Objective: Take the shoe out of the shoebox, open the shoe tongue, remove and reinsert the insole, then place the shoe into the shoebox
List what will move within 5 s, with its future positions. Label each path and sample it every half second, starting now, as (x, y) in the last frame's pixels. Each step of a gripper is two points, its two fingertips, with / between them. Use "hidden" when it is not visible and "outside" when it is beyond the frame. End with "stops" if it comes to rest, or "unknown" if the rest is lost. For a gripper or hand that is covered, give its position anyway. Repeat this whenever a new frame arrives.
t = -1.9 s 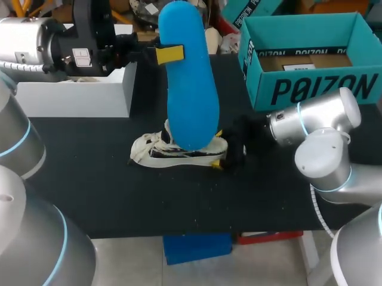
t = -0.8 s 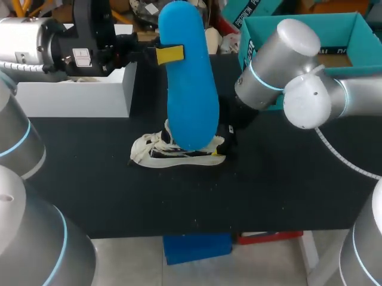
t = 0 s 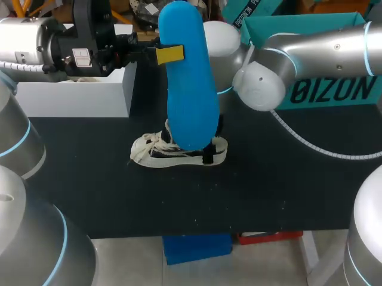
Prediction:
robot's right gripper: (207, 164)/(206, 141) (204, 162)/(204, 138) (210, 157)/(210, 133) (215, 155)/(215, 131) (217, 157)/(216, 134) (219, 158)/(218, 136) (218, 147)/(216, 123) (204, 141)/(201, 118) (190, 139)/(188, 122) (187, 144)/(187, 133) (185, 141)/(185, 141)

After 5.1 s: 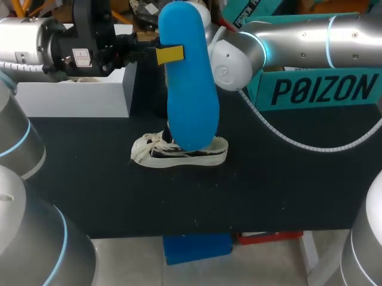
black and white sneaker: (180, 145) (185, 138) (193, 129) (202, 125) (203, 129) (203, 132) stops
robot's right gripper: (185, 141)/(185, 141) (185, 140)/(185, 140) (203, 117)/(203, 117) (210, 118)/(211, 118) (212, 120)/(212, 120) (213, 131)/(213, 131) (205, 126)/(215, 126) (197, 107)/(225, 113) (205, 105)/(229, 116) (211, 89)/(229, 105) (213, 82)/(224, 101)

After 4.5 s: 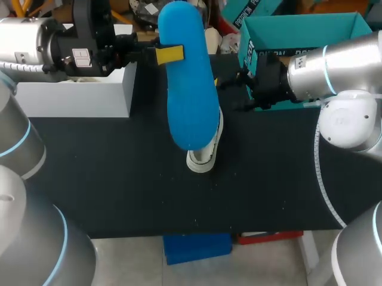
blue and white insole: (189, 78) (191, 80) (193, 82) (195, 83) (197, 93) (200, 106) (198, 127) (192, 148) (192, 139) (191, 127) (195, 116)
robot's left gripper: (185, 47)/(184, 48) (185, 47)/(184, 48) (185, 47)/(184, 48) (192, 63)/(192, 65) (196, 92)/(196, 95) (198, 91)/(197, 94) (196, 128)/(195, 131) (189, 156)/(189, 158) (190, 148)/(190, 150) (184, 146)/(184, 147) (193, 130)/(193, 131)
robot's right gripper: (211, 89)/(229, 105) (213, 82)/(224, 101) (219, 81)/(223, 102) stops

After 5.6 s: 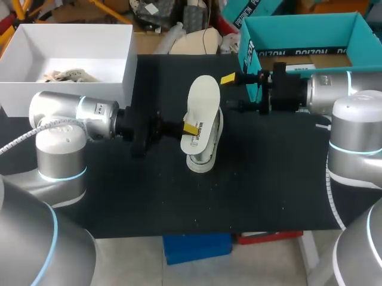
robot's left gripper: (199, 130)/(199, 131) (196, 132)/(196, 133) (196, 132)/(196, 133) (196, 132)/(195, 133) (195, 132)/(195, 133) (196, 132)/(195, 133) (195, 133)/(195, 134) (176, 120)/(168, 129) (186, 113)/(164, 119) (187, 116)/(157, 117) (193, 120)/(160, 123)
robot's right gripper: (221, 82)/(225, 103) (221, 82)/(225, 102) (216, 91)/(219, 109) (201, 105)/(202, 113) (197, 108)/(199, 114) (198, 105)/(199, 109) (198, 105)/(198, 106) stops

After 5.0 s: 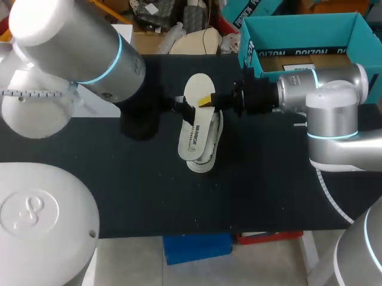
robot's left gripper: (193, 120)/(160, 123) (203, 123)/(168, 124) (209, 100)/(174, 100) (210, 71)/(177, 72) (216, 67)/(183, 69) (210, 98)/(175, 99) (207, 124)/(171, 126) (190, 118)/(159, 128) (182, 122)/(157, 135) (173, 115)/(161, 134) (172, 114)/(171, 132)

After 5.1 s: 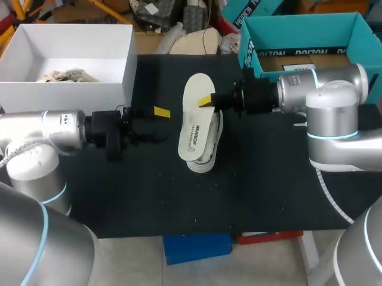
blue and white insole: (196, 117) (196, 117) (196, 116) (197, 116) (192, 121) (179, 131) (171, 141) (167, 155) (173, 159) (183, 157) (192, 152)
robot's left gripper: (171, 114)/(172, 132) (184, 113)/(185, 128) (194, 116)/(194, 121) (201, 116)/(201, 117) (197, 118)/(197, 119) (180, 135)/(179, 136) (177, 138)/(176, 139) (170, 153)/(169, 154) (175, 162)/(174, 163) (186, 158)/(185, 159) (196, 149)/(195, 150)
robot's right gripper: (198, 105)/(198, 106) (198, 105)/(198, 106) (198, 105)/(198, 106) (199, 104)/(199, 105) (207, 102)/(211, 110) (228, 112)/(245, 121) (231, 115)/(253, 122) (238, 121)/(262, 125) (245, 122)/(270, 127) stops

